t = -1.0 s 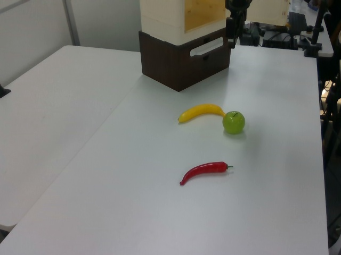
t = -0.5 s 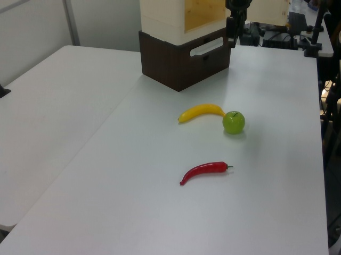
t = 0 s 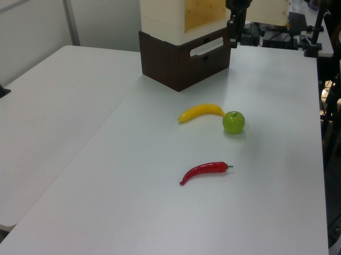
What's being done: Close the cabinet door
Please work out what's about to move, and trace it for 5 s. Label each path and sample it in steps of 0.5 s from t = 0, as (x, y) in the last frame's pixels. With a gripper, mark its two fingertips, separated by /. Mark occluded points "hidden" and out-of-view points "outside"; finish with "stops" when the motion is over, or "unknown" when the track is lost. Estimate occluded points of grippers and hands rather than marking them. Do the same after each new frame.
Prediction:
cream cabinet door with orange handle: (259, 11) (259, 11) (259, 11) (259, 11) (259, 11) (259, 11) (256, 11) (240, 14) (221, 15) (206, 12) (206, 12)
gripper: (238, 42)/(234, 48) (236, 44)/(236, 44) (245, 17)/(244, 17) outside outside outside outside outside outside outside outside

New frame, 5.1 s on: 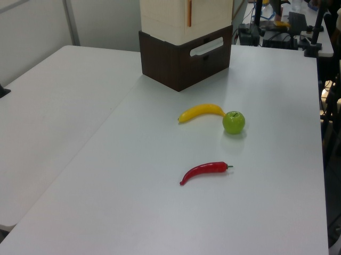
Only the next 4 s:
gripper: outside outside outside outside outside outside (207, 7)/(206, 7) (215, 31)/(214, 31) (228, 48)/(228, 48)

